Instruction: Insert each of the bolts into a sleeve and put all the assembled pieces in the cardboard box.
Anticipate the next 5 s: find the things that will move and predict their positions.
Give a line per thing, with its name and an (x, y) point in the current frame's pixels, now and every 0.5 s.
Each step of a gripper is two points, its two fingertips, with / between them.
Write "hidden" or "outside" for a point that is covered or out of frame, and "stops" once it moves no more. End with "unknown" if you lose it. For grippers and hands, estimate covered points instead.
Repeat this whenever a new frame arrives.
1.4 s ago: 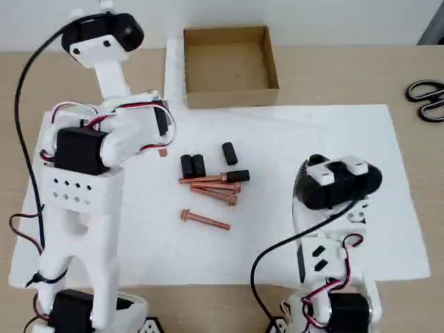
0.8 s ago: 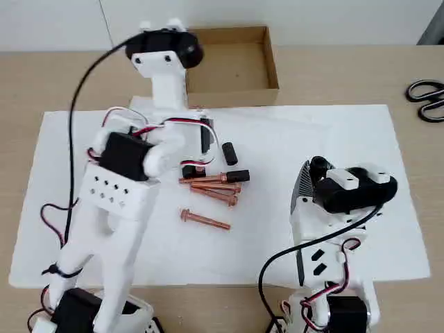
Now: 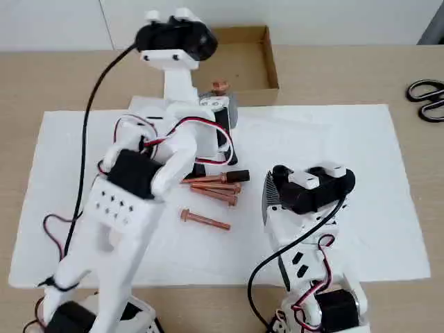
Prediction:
copper bolt: (223, 110) (240, 122) (258, 133) (266, 138) (272, 140) (276, 144) (277, 150) (279, 156) (279, 165) hidden hidden
left gripper: (214, 94)/(229, 95) (233, 107)/(247, 108) (251, 119)/(266, 120) (260, 125)/(275, 126) (265, 125)/(280, 127) (269, 129)/(283, 131) (270, 135)/(285, 137) (272, 143)/(286, 145) (272, 153)/(286, 156) (266, 153)/(291, 160) (256, 150)/(293, 162)

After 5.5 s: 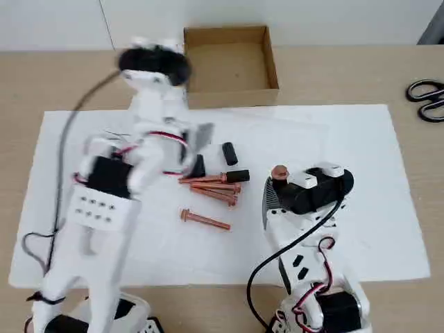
copper bolt: (280, 185) (291, 159) (287, 87) (271, 63) hidden hidden hidden hidden hidden (273, 76) (273, 75)
black sleeve: (280, 183) (291, 160) (285, 85) hidden hidden hidden hidden hidden hidden (273, 76) (273, 74)
cardboard box: (230, 67) (230, 67) (230, 67) (230, 67) (231, 67) (231, 66) (232, 65) (239, 60) (245, 56) (244, 56) (243, 59)
left gripper: (174, 122)/(210, 127) (106, 134)/(142, 133) (95, 137)/(132, 135) stops
right gripper: (269, 180)/(289, 179) (280, 155)/(300, 154) (275, 87)/(293, 85) (262, 63)/(278, 62) (255, 54)/(276, 54) (253, 55)/(283, 55) (250, 56)/(289, 56) (238, 32)/(280, 31) (227, 20)/(272, 17) (223, 48)/(266, 44) (207, 65)/(247, 59)

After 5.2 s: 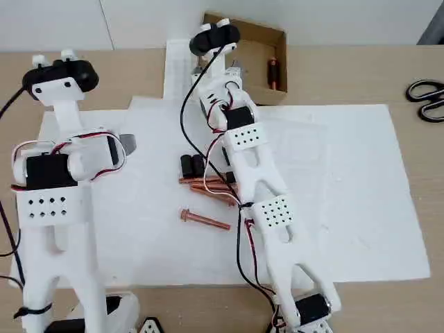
copper bolt: (273, 74) (273, 75) (272, 73) (263, 73) (254, 74) (252, 75) hidden hidden hidden hidden (252, 75)
black sleeve: (273, 73) (273, 74) (272, 72) (263, 72) (254, 73) (252, 74) hidden hidden hidden hidden (252, 74)
cardboard box: (242, 60) (244, 58) (240, 61) (230, 64) (220, 66) stops
left gripper: (95, 139)/(132, 137) (95, 139)/(132, 137) (95, 139)/(132, 137) (95, 139)/(132, 137) (98, 139)/(134, 137) (99, 139)/(135, 137) (99, 139)/(135, 138) (99, 140)/(136, 138) (112, 149)/(147, 146) (134, 163)/(166, 157) (155, 177)/(185, 168)
right gripper: (197, 69)/(236, 62) (186, 71)/(225, 65) (189, 73)/(216, 68) (181, 78)/(203, 73) (166, 83)/(189, 77) (161, 84)/(184, 78) (189, 80)/(212, 75) (236, 74)/(260, 71) (261, 89)/(285, 88) (271, 118)/(294, 120) (282, 148)/(304, 151)

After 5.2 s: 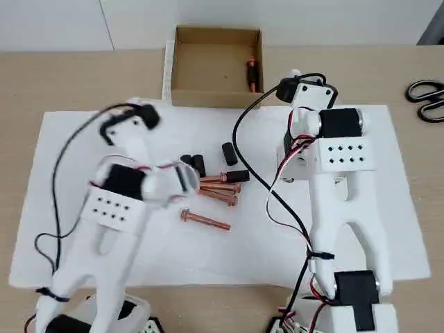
left gripper: (164, 182)/(192, 173) (184, 211)/(207, 197) (187, 217)/(208, 202) (187, 220)/(206, 205) (189, 223)/(204, 207) (189, 223)/(203, 208) (189, 222)/(202, 208) (189, 222)/(201, 208) (189, 221)/(201, 209) (190, 219)/(199, 209) (190, 216)/(200, 211)

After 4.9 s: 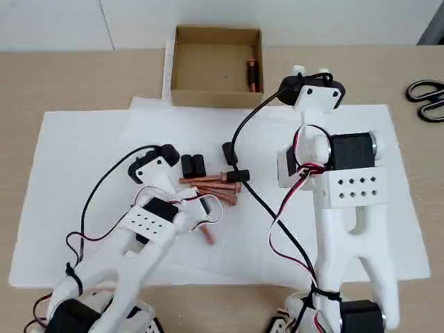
copper bolt: (201, 221) (197, 225) (179, 215) (162, 205) (168, 210) (170, 211) stops
left gripper: (190, 216)/(201, 211) (189, 217)/(199, 213) (173, 207)/(184, 205) (157, 196)/(168, 197) (166, 199)/(176, 202) (169, 200)/(179, 204) stops

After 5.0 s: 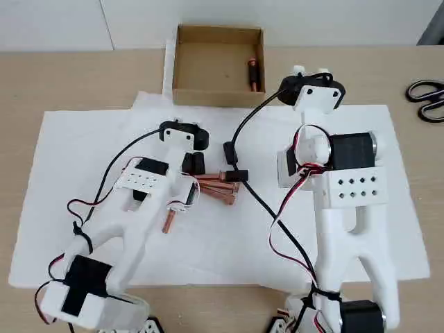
copper bolt: (173, 210) (153, 203) (133, 196) (122, 193) (119, 193) (123, 193) (123, 193) (123, 193) (123, 193) (123, 193) (124, 188)
black sleeve: (230, 153) (230, 153) (230, 153) (230, 153) (230, 153) (230, 153) (230, 153) (232, 154) (239, 152) (254, 128) hidden
left gripper: (169, 203)/(180, 207) (149, 195)/(160, 198) (129, 188)/(140, 189) (118, 185)/(128, 186) (114, 185)/(124, 186) (119, 185)/(130, 186) (119, 185)/(130, 186) (119, 185)/(130, 186) (119, 185)/(130, 186) (119, 185)/(130, 186) (119, 180)/(130, 180)
right gripper: (288, 164)/(312, 166) (278, 158)/(302, 159) (269, 152)/(292, 153) (242, 147)/(266, 146) (212, 145)/(235, 143) (215, 151)/(237, 148) (220, 151)/(237, 148) (225, 152)/(238, 150) (232, 149)/(246, 147) (246, 125)/(261, 123) (263, 115)/(281, 113)

